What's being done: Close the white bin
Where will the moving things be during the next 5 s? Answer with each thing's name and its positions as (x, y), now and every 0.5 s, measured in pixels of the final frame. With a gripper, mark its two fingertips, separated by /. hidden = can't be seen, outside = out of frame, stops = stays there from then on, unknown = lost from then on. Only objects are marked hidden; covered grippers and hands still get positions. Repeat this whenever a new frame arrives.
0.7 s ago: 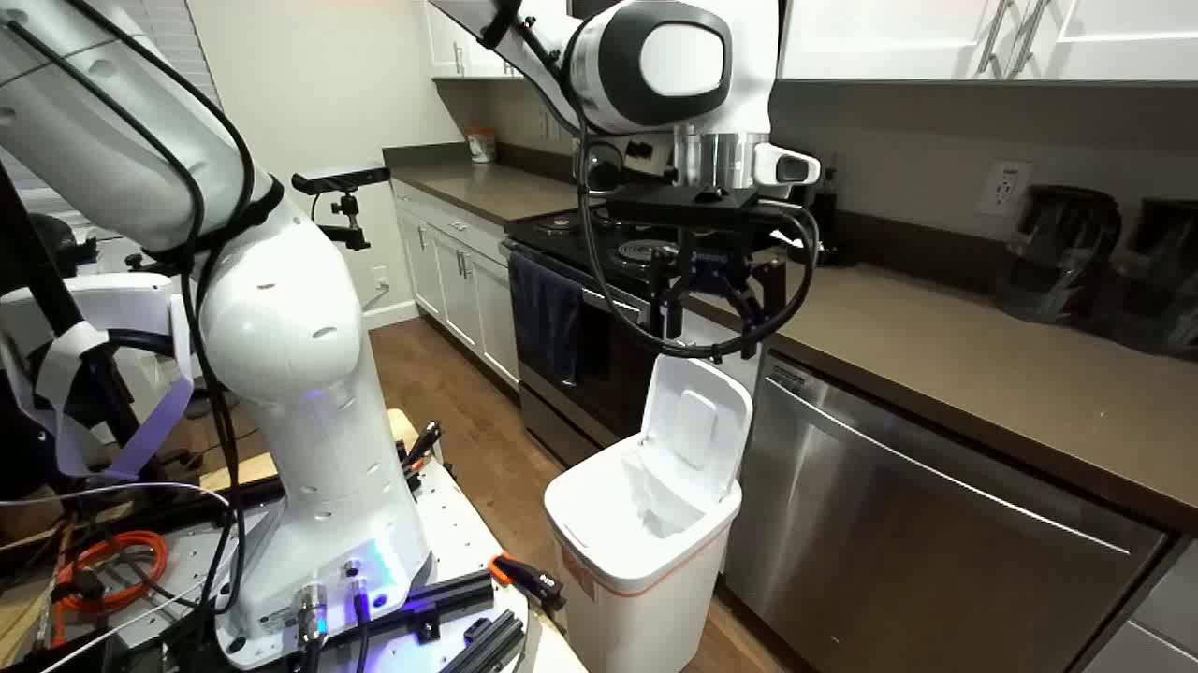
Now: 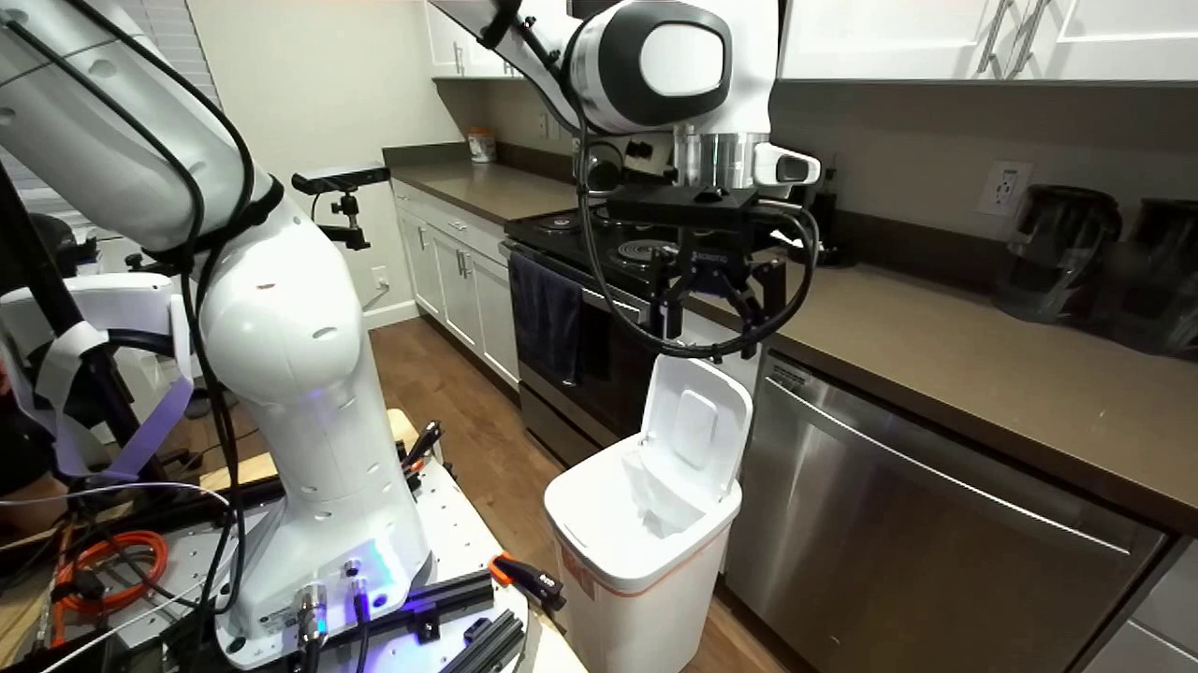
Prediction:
gripper: (746, 357)/(678, 339) (714, 389)/(656, 369) (690, 401)/(644, 383) (710, 388)/(669, 371) (726, 360)/(686, 346) (726, 372)/(690, 358) (723, 372)/(689, 358) (721, 371)/(695, 361) (726, 371)/(702, 362) (719, 366)/(711, 363) (719, 365)/(714, 363)

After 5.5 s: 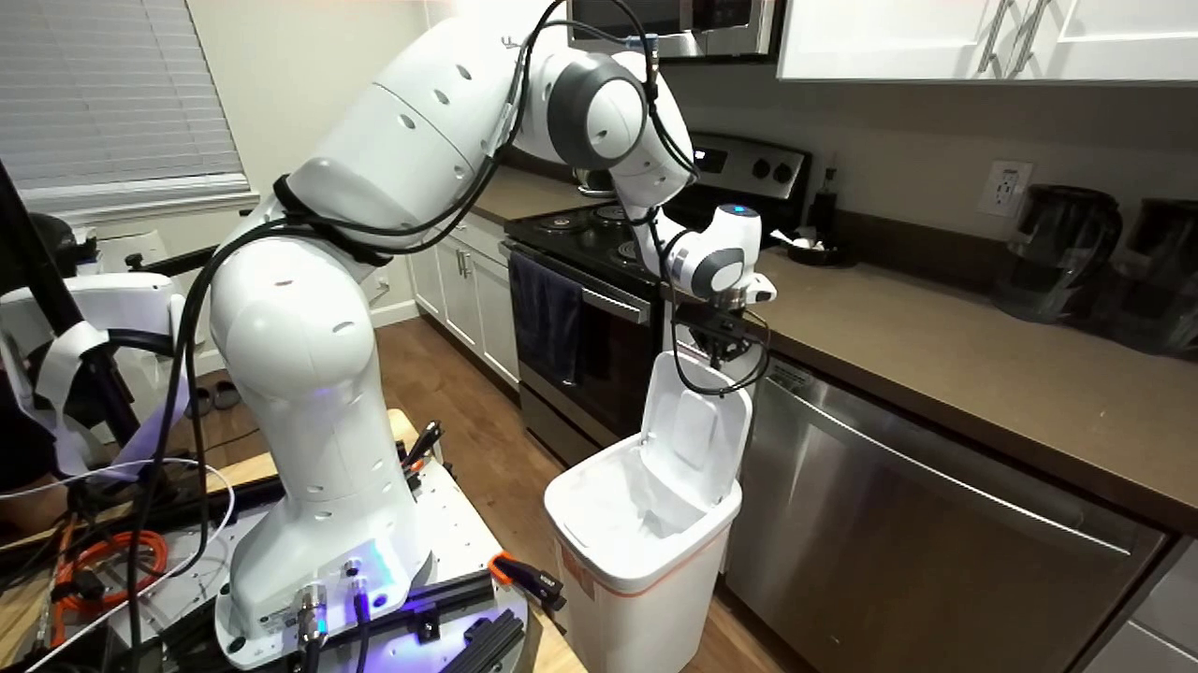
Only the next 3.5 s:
white bin lid: (694, 426) (691, 428) (681, 432) (664, 444) (651, 466) (642, 493) stops
gripper: (718, 370)/(714, 369) (712, 387)/(709, 385) (702, 407)/(699, 405) (675, 435)/(672, 433) (651, 459)/(648, 457) (633, 492)/(631, 490) (629, 499)/(627, 498) (617, 455)/(615, 454)

